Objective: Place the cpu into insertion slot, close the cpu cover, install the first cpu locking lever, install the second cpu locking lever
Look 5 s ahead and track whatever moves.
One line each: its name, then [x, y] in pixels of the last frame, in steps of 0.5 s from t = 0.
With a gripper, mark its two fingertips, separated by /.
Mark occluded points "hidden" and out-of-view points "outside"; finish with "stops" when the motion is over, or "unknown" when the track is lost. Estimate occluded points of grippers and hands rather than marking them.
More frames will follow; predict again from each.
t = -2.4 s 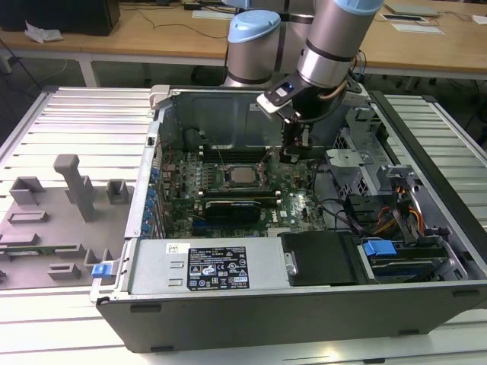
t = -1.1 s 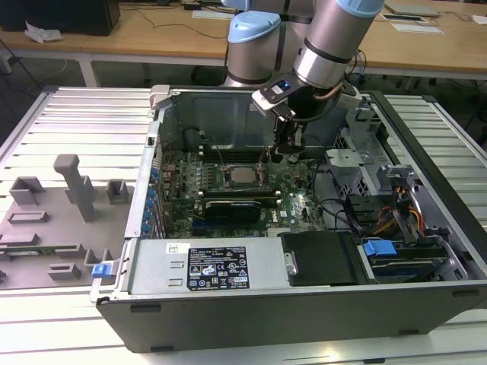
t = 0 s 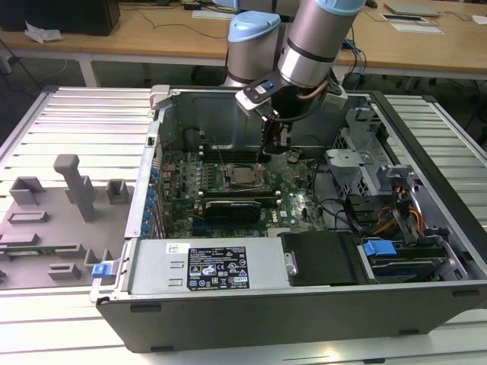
gripper: [263, 161]/[263, 161] [261, 161]/[261, 161] [258, 161]/[258, 161] [259, 162]/[259, 162] [260, 162]/[260, 162] [262, 163]/[262, 163] [261, 168]/[261, 168] [252, 170]/[252, 169] stops

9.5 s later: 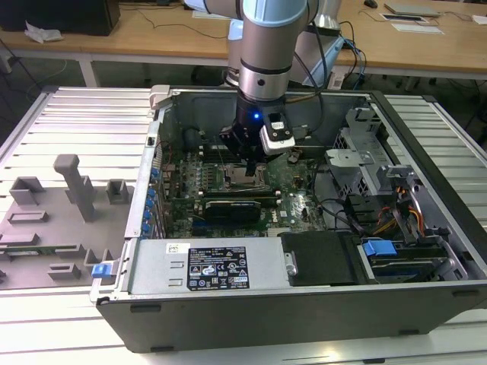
gripper: [251, 174]/[251, 173] [252, 173]/[251, 173] [252, 173]/[251, 173] [252, 173]/[251, 173] [252, 173]/[251, 173] [251, 174]/[251, 174] [250, 175]/[249, 175] [246, 176]/[245, 176] [244, 176]/[244, 176] [241, 177]/[241, 177] [235, 177]/[235, 177]

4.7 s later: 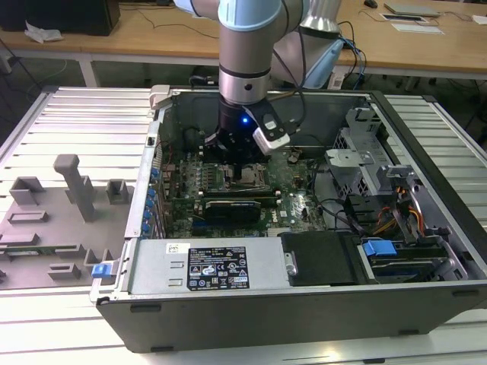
gripper: [239, 177]/[239, 177] [235, 177]/[234, 177] [233, 177]/[232, 177] [232, 178]/[231, 178] [232, 178]/[232, 178] [232, 175]/[232, 175] [234, 175]/[234, 175] [238, 175]/[238, 175] [243, 175]/[243, 175] [244, 171]/[244, 171] [244, 166]/[244, 166]

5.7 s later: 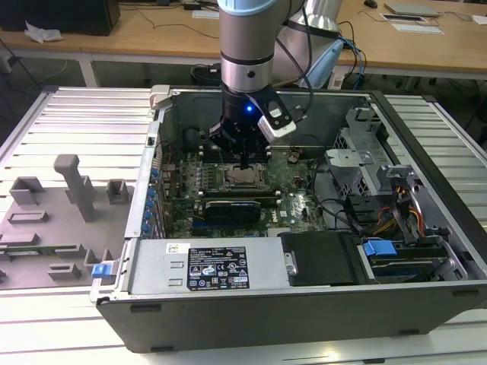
gripper: [244, 166]/[244, 166] [244, 166]/[244, 166] [244, 166]/[244, 166] [245, 164]/[244, 164] [239, 164]/[239, 164] [232, 164]/[232, 164] [233, 156]/[233, 156] [230, 156]/[229, 156] [224, 156]/[224, 156] [220, 156]/[219, 156] [219, 155]/[218, 155]

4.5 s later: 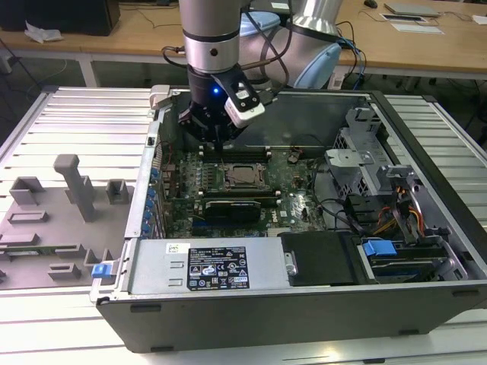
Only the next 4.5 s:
cpu locking lever: [220, 155] [220, 155] [220, 155] [220, 155] [220, 155] [221, 155] [221, 155] [223, 154] [225, 154] [236, 157]
gripper: [220, 156]/[219, 156] [219, 155]/[218, 155] [215, 154]/[215, 154] [212, 151]/[212, 151] [210, 147]/[210, 147] [209, 142]/[209, 142] [211, 144]/[211, 144] [217, 144]/[217, 144] [223, 145]/[222, 145] [231, 145]/[231, 145]

